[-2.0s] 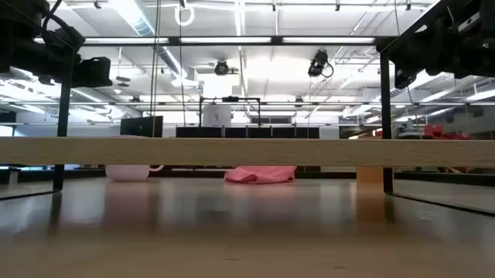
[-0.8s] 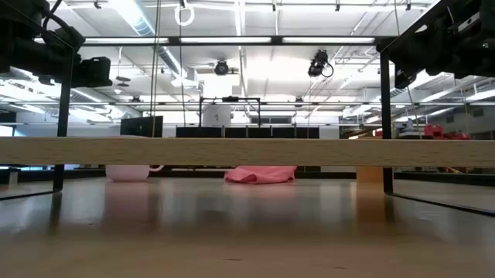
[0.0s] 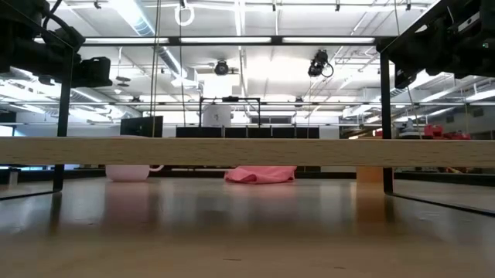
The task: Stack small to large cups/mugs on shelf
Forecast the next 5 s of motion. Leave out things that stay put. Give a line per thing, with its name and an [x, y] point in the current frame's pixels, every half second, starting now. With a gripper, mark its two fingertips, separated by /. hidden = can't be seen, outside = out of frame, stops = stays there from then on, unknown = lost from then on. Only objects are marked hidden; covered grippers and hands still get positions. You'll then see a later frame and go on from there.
robot's left gripper: [96, 82]/[105, 82] [96, 82]/[105, 82] [96, 82]/[105, 82] [96, 82]/[106, 82] [96, 82]/[105, 82] [96, 81]/[105, 82] [96, 77]/[106, 77] [96, 80]/[104, 72] [95, 93]/[104, 85] [113, 56]/[118, 50] [122, 26]/[124, 23]
robot's right gripper: [381, 44]/[377, 48] [381, 44]/[377, 48] [381, 44]/[377, 48] [381, 44]/[377, 48] [381, 44]/[377, 48] [381, 45]/[377, 48] [381, 37]/[378, 41] [385, 16]/[382, 20] stops

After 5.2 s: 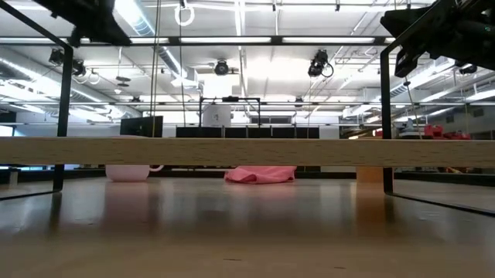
pink mug: [130, 158] [130, 158] [130, 158] [130, 158] [130, 158] [130, 158] [130, 158] [138, 134] [152, 93] [154, 50] [111, 2]
robot's left gripper: [127, 49]/[129, 48] [118, 107]/[120, 106] [120, 127]/[125, 124] [113, 139]/[121, 137] [116, 143]/[124, 142] [116, 147]/[123, 146] [117, 150]/[121, 149] [120, 149]/[121, 149] [143, 111]/[143, 111] [163, 46]/[163, 46] outside
robot's right gripper: [385, 16]/[381, 21] [383, 23]/[379, 29] [382, 27]/[379, 33] [382, 27]/[379, 32] [382, 28]/[379, 33] [382, 31]/[378, 36] [382, 31]/[378, 36] [382, 31]/[378, 36] [382, 31]/[378, 36] [382, 30]/[378, 36] [384, 16]/[380, 21]

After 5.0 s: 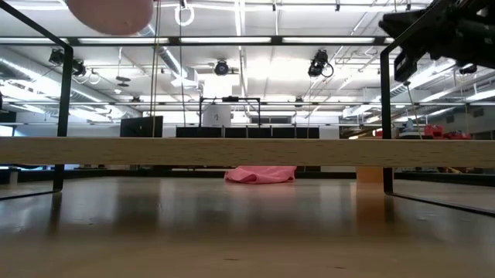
pink mug: [111, 2] [91, 6] [108, 71] [82, 70] [62, 66] [59, 66] [70, 69] [77, 71] [81, 72] stops
robot's left gripper: outside [138, 2]/[137, 1] [146, 67]/[145, 66] [140, 64]/[139, 63] [132, 55]/[130, 55] [132, 68]/[131, 68] [147, 75]/[133, 70] [167, 34]/[152, 21] outside outside outside
robot's right gripper: [384, 16]/[380, 21] outside outside outside outside outside outside outside outside outside outside

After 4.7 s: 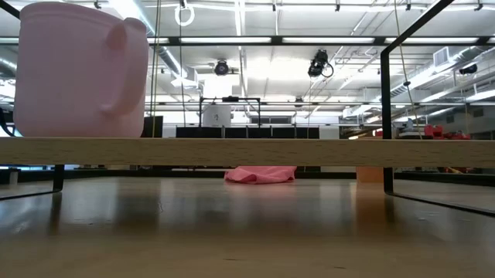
pink mug: [81, 72] [85, 71] [97, 73] [104, 75] [104, 75] [104, 75] [104, 75] [105, 74] [101, 72] stops
robot's left gripper: outside outside outside outside outside [139, 19]/[140, 8] [133, 49]/[131, 38] [132, 65]/[131, 58] [126, 62]/[124, 52] [133, 49]/[131, 33] [123, 72]/[121, 60]

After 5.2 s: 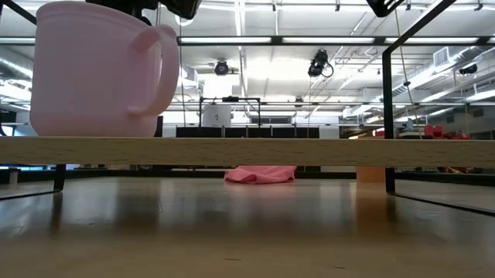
pink mug: [101, 71] [99, 76] [80, 63] [88, 54] [77, 65] [74, 68] [79, 67] [71, 70] [68, 70] [71, 72] [71, 73]
robot's left gripper: [122, 72]/[121, 60] [121, 69]/[120, 67] [120, 53]/[120, 52] [143, 29]/[142, 28] [147, 47]/[146, 47] [143, 52]/[142, 51] [149, 49]/[148, 48] [148, 57]/[146, 56] [148, 68]/[142, 65] [149, 69]/[141, 66] [152, 51]/[145, 48]

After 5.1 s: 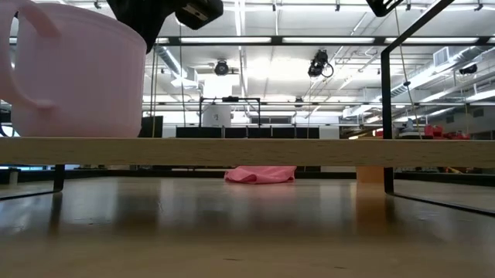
robot's left gripper: [152, 46]/[145, 43] [150, 11]/[145, 8] outside outside [152, 2]/[152, 1] [164, 14]/[164, 14] [170, 47]/[170, 46] [156, 91]/[156, 90] [160, 90]/[160, 90] stops
robot's right gripper: outside outside outside outside outside [337, 33]/[339, 36] [379, 89]/[382, 90] [381, 111]/[382, 112] [366, 121]/[366, 122] [367, 130]/[367, 131] [373, 143]/[373, 143]

